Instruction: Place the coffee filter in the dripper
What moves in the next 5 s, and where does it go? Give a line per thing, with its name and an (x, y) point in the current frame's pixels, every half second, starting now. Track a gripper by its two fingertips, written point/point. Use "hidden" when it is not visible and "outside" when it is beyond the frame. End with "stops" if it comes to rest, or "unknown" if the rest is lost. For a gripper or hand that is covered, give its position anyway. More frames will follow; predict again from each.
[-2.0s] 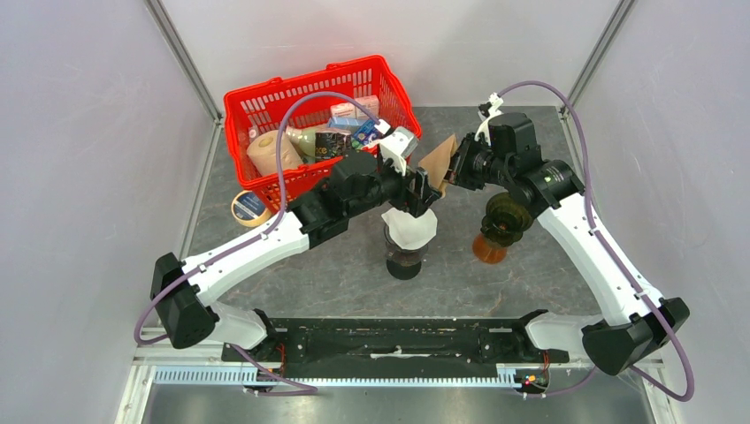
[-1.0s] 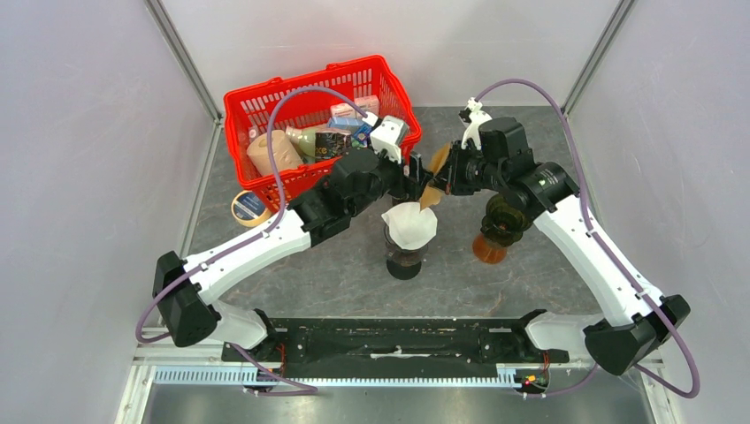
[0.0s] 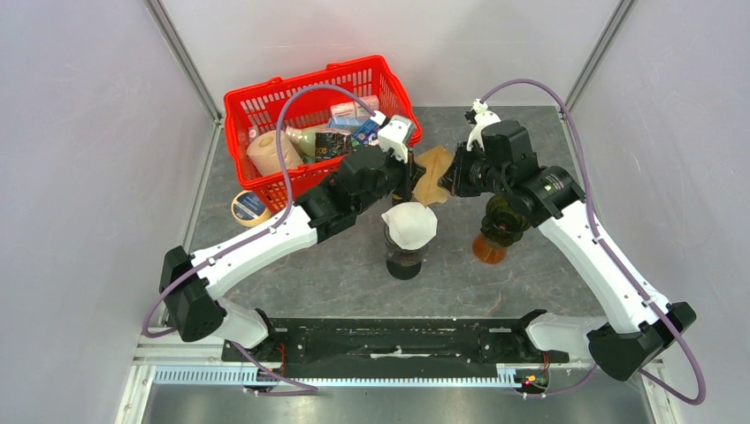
brown paper coffee filter: (434, 176) (435, 180) (436, 179) (442, 183) (468, 189) (493, 197) (510, 211) (512, 217) (513, 213) (514, 213) (511, 206)
robot's left gripper: (424, 169)/(424, 169) (417, 168)/(417, 168) (420, 172)/(420, 172) (406, 166)/(432, 182) (364, 157)/(396, 169) (349, 157)/(380, 164) stops
robot's right gripper: (441, 181)/(441, 181) (449, 179)/(449, 179) (447, 182)/(447, 182) (443, 186)/(443, 186) (451, 195)/(451, 195) (497, 207)/(497, 207) (514, 217)/(514, 217) (514, 226)/(514, 226) (517, 222)/(518, 222) (515, 219)/(521, 222) (517, 213)/(527, 219)

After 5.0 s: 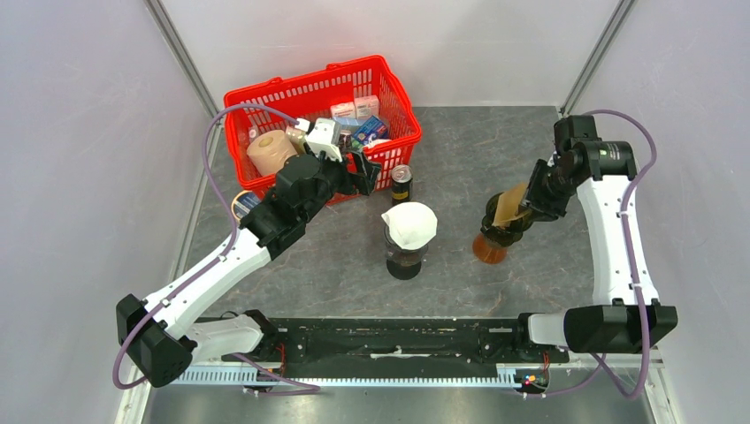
robot's right gripper: (517, 213)/(528, 218) (520, 204)/(530, 209) (510, 184)/(519, 188) (508, 190)/(515, 193) (518, 207)/(524, 210) (512, 207)/(518, 210) (509, 212)/(515, 214) (506, 218)/(511, 220) (501, 218)/(506, 220) (507, 223)/(512, 225) (502, 223)/(513, 227)

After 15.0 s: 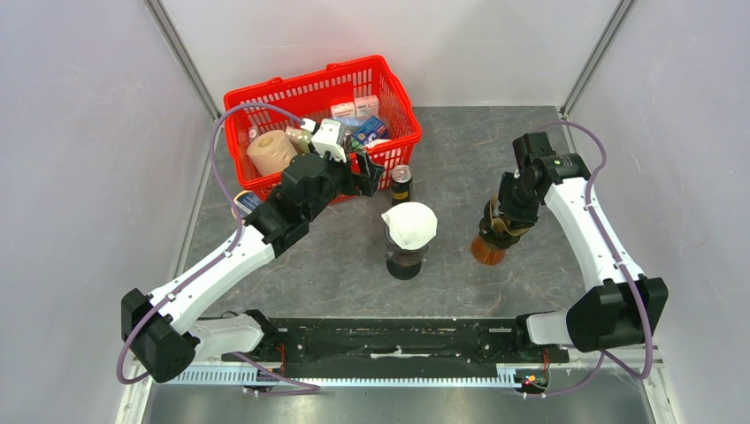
robot's left gripper: (352, 161)/(382, 167) (353, 161)/(382, 167) (353, 161)/(382, 167) (353, 162)/(383, 167) (354, 162)/(383, 168) (354, 162)/(383, 168) (354, 162)/(383, 168) (351, 163)/(381, 168) (318, 172)/(349, 166) (292, 203)/(321, 191) (278, 212)/(308, 199)
robot's right gripper: (495, 222)/(510, 227) (495, 222)/(509, 226) (496, 218)/(510, 221) (498, 207)/(512, 211) (488, 215)/(500, 218) (489, 219)/(500, 223) (499, 200)/(514, 204) (528, 175)/(562, 195) (542, 170)/(571, 193) stops

